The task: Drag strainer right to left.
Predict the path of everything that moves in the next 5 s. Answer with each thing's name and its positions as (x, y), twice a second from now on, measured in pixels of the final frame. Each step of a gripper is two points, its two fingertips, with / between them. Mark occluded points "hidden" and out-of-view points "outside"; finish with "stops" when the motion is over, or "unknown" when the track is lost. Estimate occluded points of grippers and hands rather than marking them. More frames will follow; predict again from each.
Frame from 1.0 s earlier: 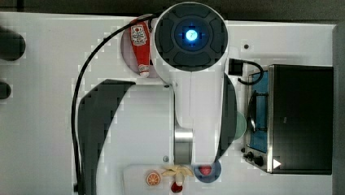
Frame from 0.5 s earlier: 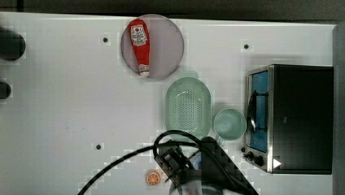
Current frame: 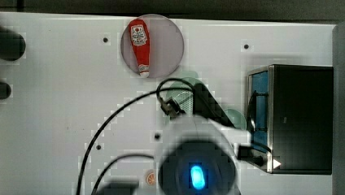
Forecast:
green oval strainer: (188, 109) (188, 109) (188, 109) (185, 109) (176, 109) (166, 109) (145, 108) (127, 106) (109, 105) (93, 107) (76, 108)
robot gripper: (177, 147)/(201, 141) (177, 102)/(194, 102) (174, 105)/(184, 105) (168, 107)/(174, 107) (158, 107)/(164, 107) (148, 108)/(154, 108) (128, 108)/(134, 108) (110, 105)/(116, 105) (92, 103)/(98, 103) (74, 105)/(80, 105) (57, 108)/(63, 108)

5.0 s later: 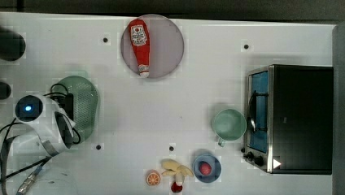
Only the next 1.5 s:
robot gripper: (58, 108)/(64, 108) (53, 108)/(59, 108) (51, 103)/(60, 106) (56, 86)/(69, 93)

